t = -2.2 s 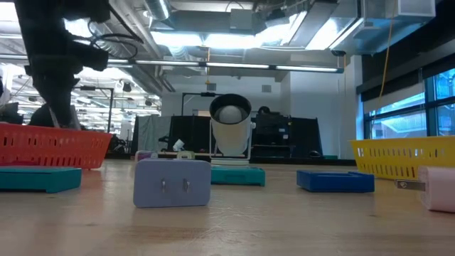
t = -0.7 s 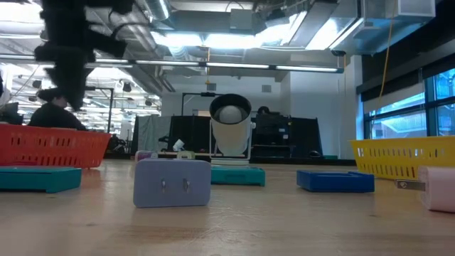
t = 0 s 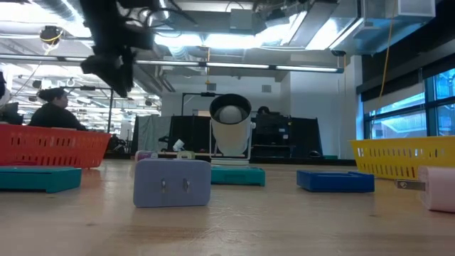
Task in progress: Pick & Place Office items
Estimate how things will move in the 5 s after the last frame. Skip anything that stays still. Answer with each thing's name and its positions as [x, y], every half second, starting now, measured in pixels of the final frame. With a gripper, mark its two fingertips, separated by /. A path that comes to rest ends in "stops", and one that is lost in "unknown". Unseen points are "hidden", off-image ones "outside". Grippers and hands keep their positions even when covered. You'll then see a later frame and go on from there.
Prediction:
pink and white charger: [146, 158] [146, 158] [146, 158] [146, 158] [145, 158] [143, 158] [142, 158] [154, 137] [169, 69] [154, 10] hidden
robot's left gripper: [132, 88]/[126, 97] [144, 121]/[134, 127] [147, 140]/[133, 146] [149, 146]/[136, 152] [148, 156]/[135, 160] [141, 162]/[129, 165] [137, 162]/[130, 164] [139, 154]/[132, 154] [196, 61]/[191, 55] outside outside
robot's right gripper: [290, 1]/[300, 2] [300, 12]/[308, 12] [302, 14]/[310, 13] [301, 14]/[310, 14] [301, 14]/[309, 14] [301, 14]/[309, 15] [301, 14]/[309, 15] [297, 22]/[302, 20] [299, 14]/[304, 10] outside outside

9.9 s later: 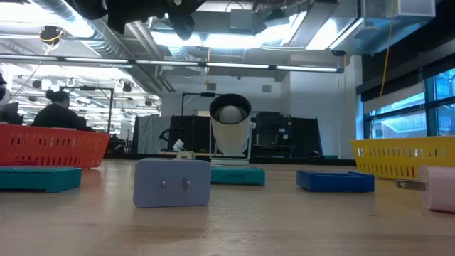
pink and white charger: hidden hidden hidden [353, 91] [372, 113] [386, 131] [391, 136] [389, 136] [386, 135] stops
robot's left gripper: outside outside [158, 6]/outside [167, 37]/[161, 27] [165, 31]/[158, 19] [168, 42]/[165, 33] [166, 47]/[162, 38] [166, 47]/[162, 37] [165, 49]/[160, 39] [165, 52]/[162, 41] [170, 69]/[174, 53]
robot's right gripper: outside outside [307, 35]/[310, 36] [345, 97]/[349, 97] [363, 109]/[367, 111] [379, 128]/[383, 129] [382, 132]/[385, 135] [382, 133]/[386, 136] [378, 125]/[383, 128] [369, 104]/[375, 107] [335, 67]/[346, 69]

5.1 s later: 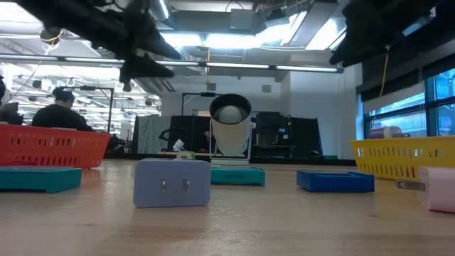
green and white charger: [186, 158] [186, 158] [186, 158] [186, 158] [187, 158] [187, 158] [185, 158] [185, 158] [195, 147] [211, 131] hidden
robot's left gripper: [174, 75]/[180, 60] [186, 118]/[198, 109] [184, 129]/[200, 124] [169, 152]/[187, 149] [179, 156]/[197, 151] [177, 158]/[194, 155] [184, 160]/[200, 159] [181, 162]/[195, 161] [186, 161]/[194, 160] [251, 76]/[255, 66] outside
robot's right gripper: [331, 63]/[343, 65] [327, 60]/[338, 61] [327, 58]/[336, 58] [328, 53]/[336, 53] [329, 48]/[336, 50] [329, 43]/[336, 47] [330, 44]/[336, 47] [329, 43]/[335, 47] [329, 43]/[335, 47] [312, 33]/[319, 35] outside

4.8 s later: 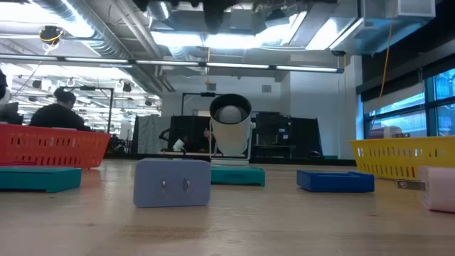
green and white charger: hidden hidden hidden hidden hidden hidden hidden hidden hidden [186, 142] [149, 148]
robot's right gripper: [296, 1]/[305, 2] [265, 9]/outside outside outside outside outside outside outside outside outside outside

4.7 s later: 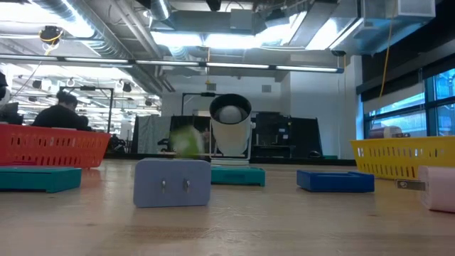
green and white charger: [186, 142] [124, 151] [63, 161] [63, 161] [63, 161] [66, 161] [76, 157] [98, 124] [128, 75] [157, 25] hidden
robot's left gripper: outside [224, 32]/[222, 23] [185, 75]/[182, 66] [108, 108]/[95, 102] [59, 138]/[33, 133] [66, 164]/[40, 169] [69, 166]/[50, 170] [135, 119]/[122, 115] [171, 34]/[158, 15] [171, 17]/outside [164, 5]/outside
robot's right gripper: outside outside [213, 10]/[221, 19] [212, 8]/[221, 19] [211, 3]/[219, 15] outside/[216, 11] outside/[215, 10] [218, 8]/[221, 9] [220, 2]/outside outside outside

